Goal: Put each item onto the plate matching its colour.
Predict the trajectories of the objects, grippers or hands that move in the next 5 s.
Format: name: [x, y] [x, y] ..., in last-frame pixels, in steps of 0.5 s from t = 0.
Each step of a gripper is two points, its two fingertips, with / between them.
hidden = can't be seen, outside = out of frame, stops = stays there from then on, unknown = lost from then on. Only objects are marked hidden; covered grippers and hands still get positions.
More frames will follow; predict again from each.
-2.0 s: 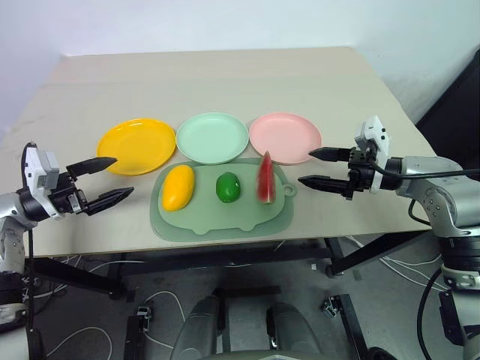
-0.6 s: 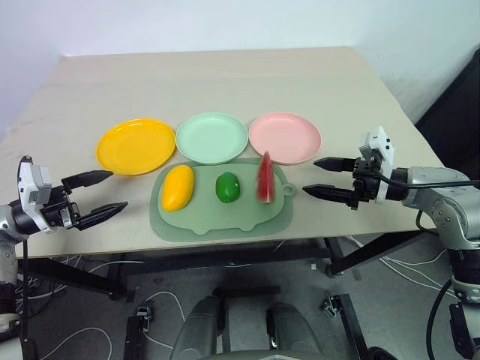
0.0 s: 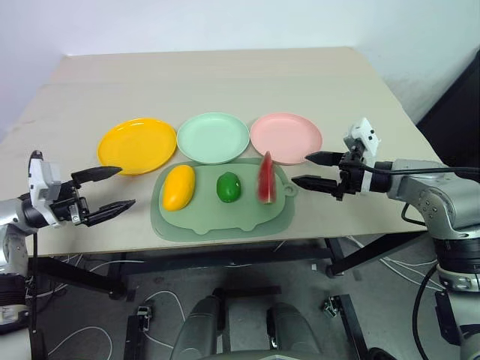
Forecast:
watermelon slice: [265, 180] [265, 180] [265, 180] [265, 180] [265, 180] [265, 180] [260, 182] [266, 180] [282, 152] [296, 125] [287, 131]
left gripper: [122, 169]/[136, 201] [145, 165]/[155, 200] [155, 166]/[164, 201] [156, 167]/[165, 202] [157, 168]/[166, 202] [157, 168]/[167, 202] [157, 166]/[167, 200] [155, 165]/[166, 198] stops
right gripper: [305, 157]/[291, 179] [291, 143]/[269, 152] [279, 152]/[253, 157] [277, 162]/[252, 167] [276, 172]/[250, 177] [272, 179]/[247, 184] [268, 182]/[251, 185] [272, 179]/[257, 184] [288, 151]/[273, 156] [302, 126]/[288, 130] [293, 131]/[279, 135]

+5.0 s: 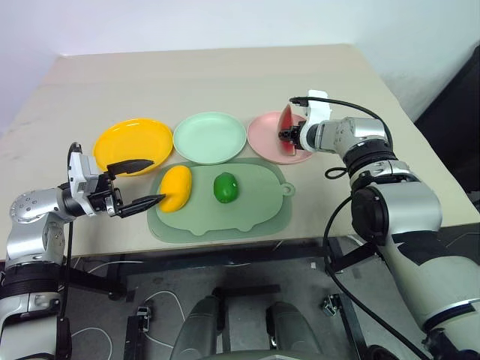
left gripper: [155, 162]/[166, 195] [154, 162]/[165, 195] [154, 160]/[165, 193] [151, 155]/[163, 189] [146, 154]/[158, 187] [143, 159]/[154, 192] [142, 164]/[151, 197] [140, 166]/[149, 199] stops
right gripper: [293, 131]/[279, 135] [293, 137]/[273, 140] [299, 130]/[274, 135] [306, 114]/[286, 123] [302, 134]/[295, 160] [285, 163]/[283, 193] [265, 159]/[254, 184] [241, 168]/[220, 183] [242, 168]/[218, 180] [234, 176]/[209, 190] [233, 177]/[211, 188]

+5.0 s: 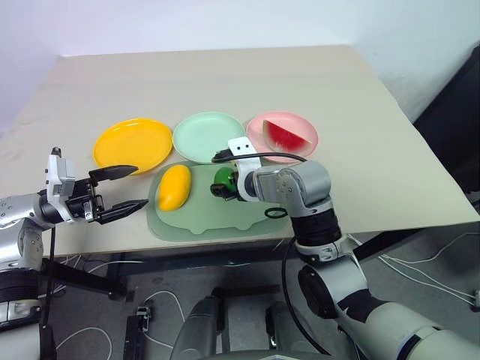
watermelon slice: [283, 137] [285, 136] [282, 136] [277, 135] [274, 135] [274, 136] [274, 137] [274, 137] [276, 137] [282, 138] [284, 138]
green lime: [226, 182] [234, 173] [224, 130] [216, 137] [205, 146] [199, 148] [194, 150] [194, 150] [197, 149] [202, 149] [205, 148]
yellow mango: [175, 187] [175, 187] [173, 187] [169, 187] [166, 187] [166, 187] [166, 187] [166, 187] [169, 187] [173, 185] [177, 184]
left gripper: [138, 168]/[149, 200] [139, 168]/[149, 200] [138, 166]/[149, 199] [137, 166]/[148, 199] [137, 166]/[148, 199] [137, 165]/[148, 197] [137, 164]/[148, 196] [134, 165]/[147, 196] [145, 161]/[161, 187] [166, 163]/[187, 179] [171, 170]/[197, 178]
right gripper: [233, 177]/[211, 188] [241, 169]/[221, 182] [233, 130]/[211, 141] [222, 134]/[202, 146] [215, 135]/[192, 151] [229, 122]/[209, 141] [254, 113]/[238, 136] [292, 138]/[284, 167] [289, 142]/[283, 172] [289, 145]/[282, 173] [287, 148]/[280, 175]

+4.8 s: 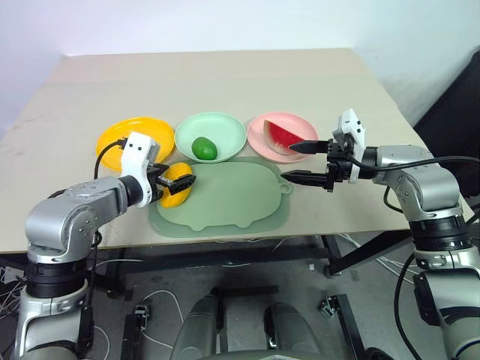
yellow mango: [175, 184] [179, 183] [181, 180] [178, 172] [165, 153] [152, 149] [140, 144] [136, 144] stops
left gripper: [171, 167]/[197, 176] [172, 174]/[197, 181] [173, 177]/[197, 183] [169, 171]/[194, 177] [153, 154]/[183, 162] [142, 150]/[170, 155] [130, 146]/[156, 149] [124, 135]/[151, 141] [117, 118]/[146, 132] [119, 132]/[144, 153] [125, 160]/[142, 185]
right gripper: [287, 147]/[281, 175] [286, 148]/[278, 176] [286, 149]/[276, 176] [285, 150]/[276, 177] [284, 151]/[275, 178] [283, 151]/[274, 178] [282, 151]/[273, 178] [283, 150]/[274, 176] [288, 147]/[279, 173] [302, 146]/[294, 174] [319, 150]/[311, 180]

